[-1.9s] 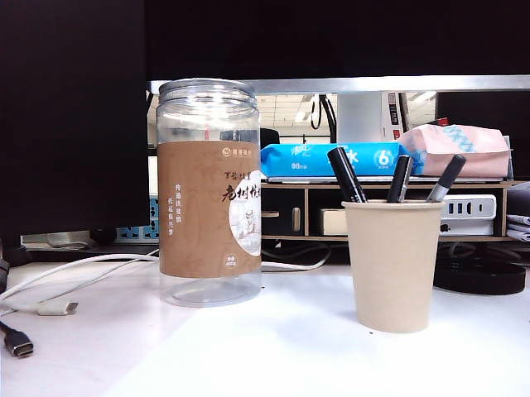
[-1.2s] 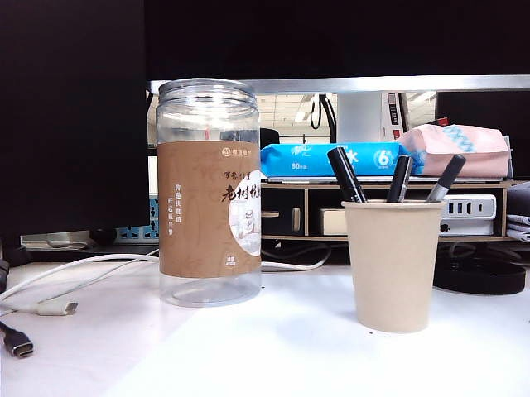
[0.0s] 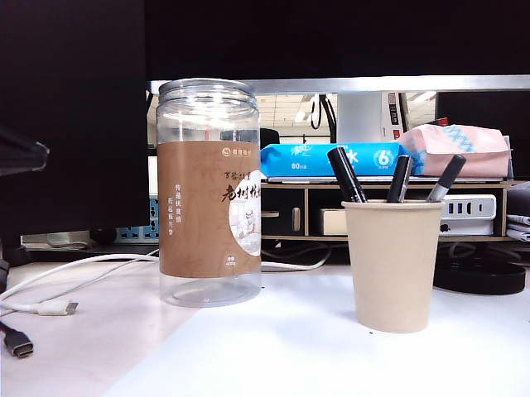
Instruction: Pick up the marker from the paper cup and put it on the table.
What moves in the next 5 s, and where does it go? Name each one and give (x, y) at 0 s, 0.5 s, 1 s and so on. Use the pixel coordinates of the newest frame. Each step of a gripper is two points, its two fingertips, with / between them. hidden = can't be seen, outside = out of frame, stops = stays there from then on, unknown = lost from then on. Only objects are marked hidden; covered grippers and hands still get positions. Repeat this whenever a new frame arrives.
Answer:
robot's right gripper: outside outside outside outside outside outside outside outside (462, 11)/(462, 11) (405, 31)/(406, 31) (375, 83)/(376, 83)

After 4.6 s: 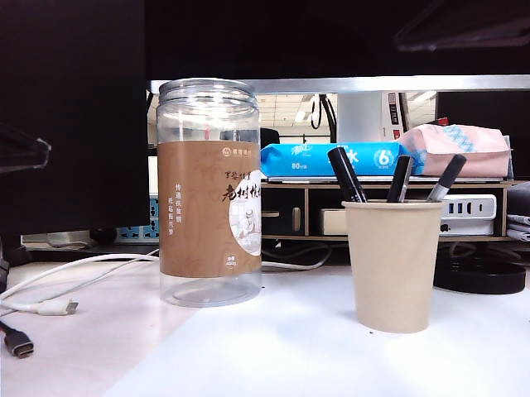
robot's right gripper: (398, 38)/(399, 39) (369, 95)/(369, 95) (328, 111)/(335, 113) (325, 108)/(336, 108) (329, 114)/(341, 115) (332, 130)/(347, 131) (321, 139)/(336, 139) (321, 148)/(337, 147) (320, 157)/(336, 155) (321, 159)/(336, 158) (325, 170)/(338, 169)

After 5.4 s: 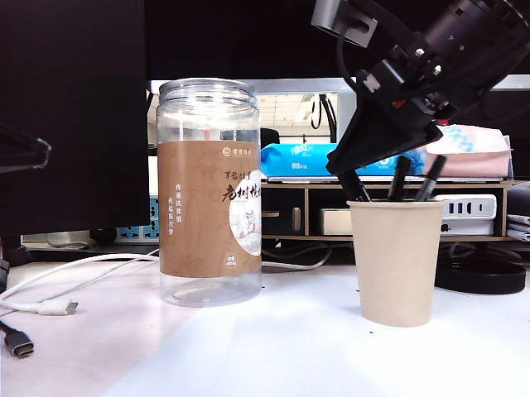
thick black marker: (373, 231) (371, 223) (365, 203) (368, 194) (372, 185) (370, 160) (369, 123) (346, 118) (319, 130) (335, 180) (349, 222)
beige paper cup: (397, 261) (394, 260) (389, 248) (388, 251) (388, 260) stops
robot's right gripper: (328, 169)/(336, 169) (327, 161)/(335, 160) (319, 126)/(327, 126) (325, 136)/(334, 137) (332, 122)/(341, 125) (329, 100)/(339, 103) (336, 56)/(345, 59) (318, 32)/(328, 40) (266, 28)/(275, 44) (293, 119)/(301, 125) (272, 151)/(280, 154)

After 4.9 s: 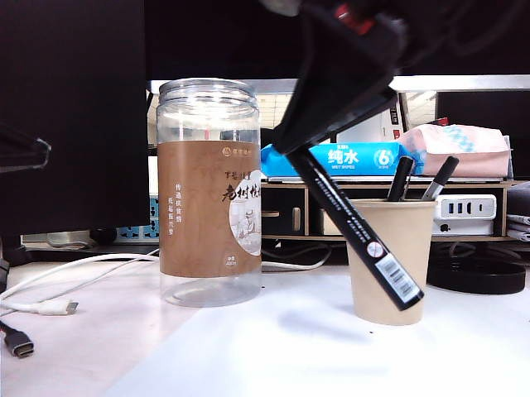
thick black marker: (349, 221) (346, 235) (355, 260) (357, 283) (351, 293) (365, 296) (365, 312) (357, 330) stops
robot's right gripper: (274, 148)/(282, 151) (258, 176)/(266, 179) (256, 197)/(264, 200) (262, 250)/(269, 250) (254, 260)/(260, 258) (277, 266)/(282, 263) (278, 267)/(283, 263) (231, 191)/(239, 190) outside outside outside

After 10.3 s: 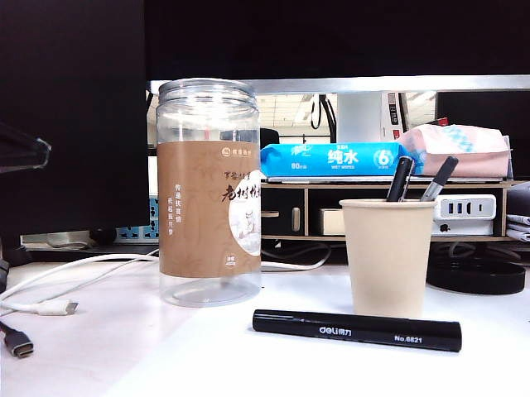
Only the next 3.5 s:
robot's left gripper: (57, 160)/(57, 160) outside outside outside outside outside stops

